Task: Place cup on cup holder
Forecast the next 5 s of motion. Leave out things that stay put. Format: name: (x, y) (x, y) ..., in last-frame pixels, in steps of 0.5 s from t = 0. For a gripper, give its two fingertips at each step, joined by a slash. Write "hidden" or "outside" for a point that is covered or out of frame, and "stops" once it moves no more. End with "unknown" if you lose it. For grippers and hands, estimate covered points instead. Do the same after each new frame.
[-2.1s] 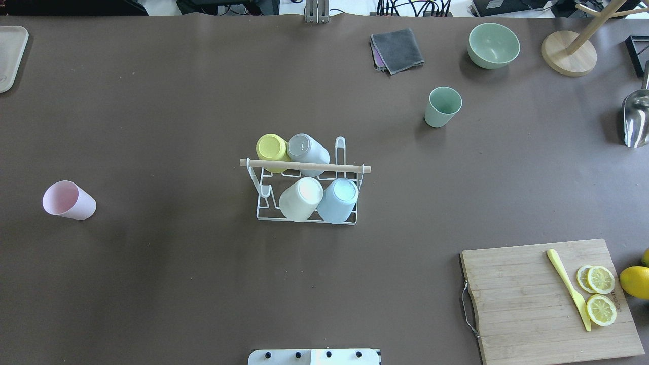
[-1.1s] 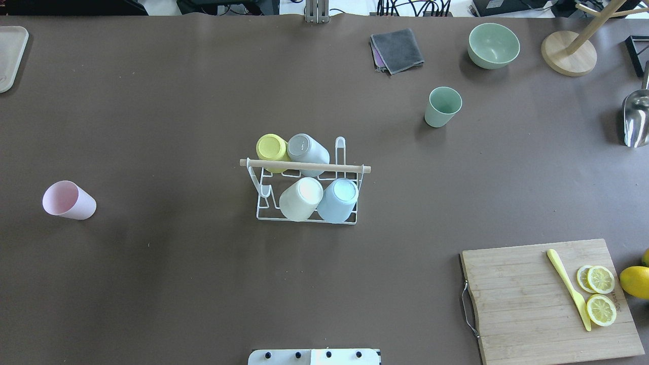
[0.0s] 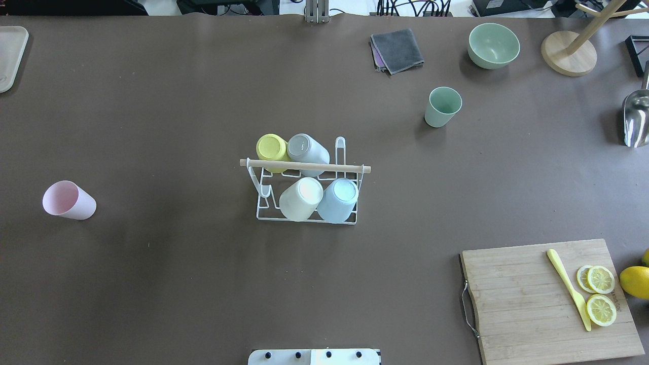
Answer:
robot's left gripper: outside outside outside outside outside/(2, 137) (38, 153)/(76, 167) (67, 171)/(101, 184) (59, 178)/(91, 193) (61, 190)/(92, 206) (53, 191)/(84, 209) (53, 199)/(79, 215)
robot's right gripper: outside outside outside outside (607, 121)/(647, 115) (561, 115)/(598, 106) (486, 110)/(523, 101) (454, 63)/(492, 55) (441, 64)/(475, 55) (428, 71)/(460, 60) (419, 88)/(449, 76)

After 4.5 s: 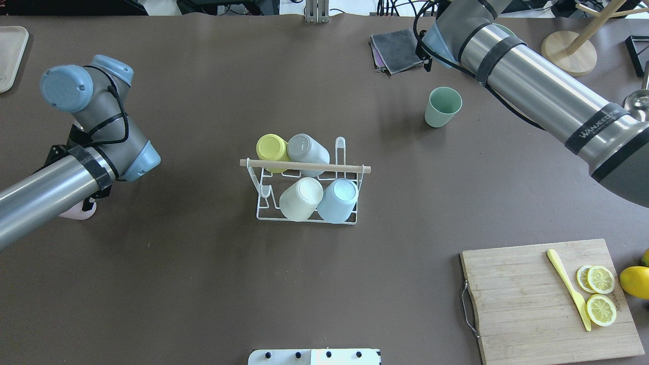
pink cup: (69, 201) (65, 199) (62, 197) (77, 150) (101, 126) (137, 127) (170, 136) (203, 151) (236, 154) (252, 170) (260, 169)
robot's left gripper: (53, 192)/(84, 210) (53, 200)/(78, 215) (44, 192)/(67, 207) (66, 148)/(88, 158) (95, 119)/(113, 131) (136, 120)/(154, 139) (167, 125)/(189, 147) (198, 144)/(224, 163) (231, 146)/(260, 162) (245, 162)/(273, 178) (253, 162)/(281, 177)
robot's right gripper: (428, 71)/(459, 60) (419, 89)/(448, 78) (417, 100)/(446, 88) (422, 112)/(450, 98) (422, 120)/(450, 106) (423, 121)/(451, 107) (421, 118)/(448, 103) (420, 115)/(446, 99) stops

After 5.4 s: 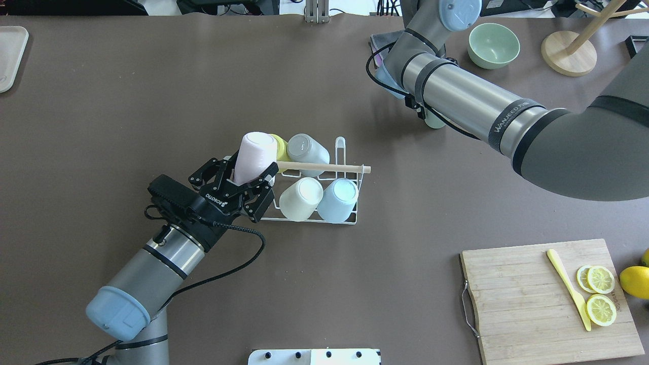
pink cup: (256, 160) (259, 155) (261, 158) (263, 171) (263, 183) (260, 187) stops
mint green cup: (441, 108) (442, 109) (444, 106) (446, 75) (447, 49) hidden hidden hidden (397, 16) (369, 58) (342, 97)
robot's left gripper: (248, 153)/(276, 167) (251, 147)/(278, 159) (254, 150)/(281, 162) (255, 157)/(282, 168) (244, 158)/(279, 173) (187, 168)/(222, 185) (129, 177)/(164, 195) (66, 140)/(104, 151) outside outside outside
robot's right gripper: (423, 119)/(449, 102) (425, 123)/(451, 107) (430, 120)/(449, 108) (437, 91)/(457, 80) (431, 44)/(453, 33) (417, 1)/outside outside outside (373, 11)/(389, 4) (347, 58)/(358, 45) (335, 100)/(341, 82)

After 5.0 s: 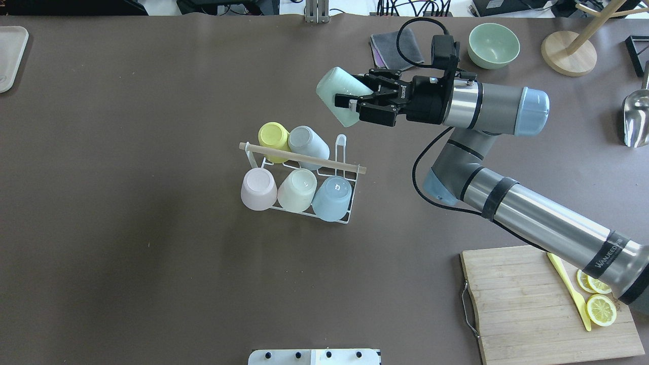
mint green cup: (343, 96) (338, 104) (331, 108) (326, 117) (329, 122) (331, 125) (331, 125) (331, 129) (339, 142) (343, 150) (342, 149)
robot's right gripper: (335, 97)/(342, 79) (330, 109)/(336, 91) (321, 109)/(329, 93) (317, 119)/(324, 102) (318, 126)/(326, 109) (322, 126)/(330, 110) (322, 126)/(330, 109) (322, 131)/(329, 115) (326, 132)/(334, 115) (332, 130)/(343, 108) (348, 92)/(360, 72)

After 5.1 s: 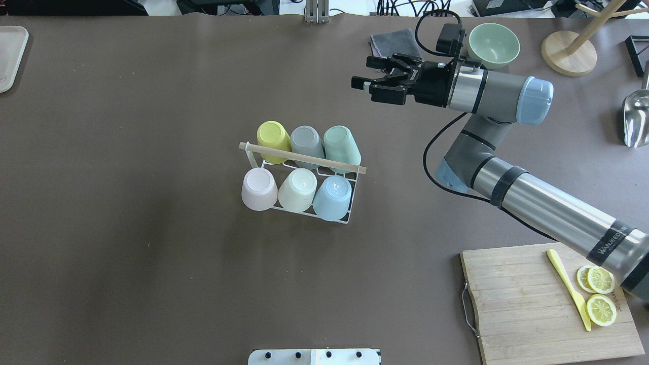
robot's right gripper: (352, 80)/(366, 60) (377, 20)/(401, 9) (410, 11)/(441, 6) (463, 35)/(500, 29) (503, 71)/(545, 61) (567, 112)/(609, 96) outside outside outside stops

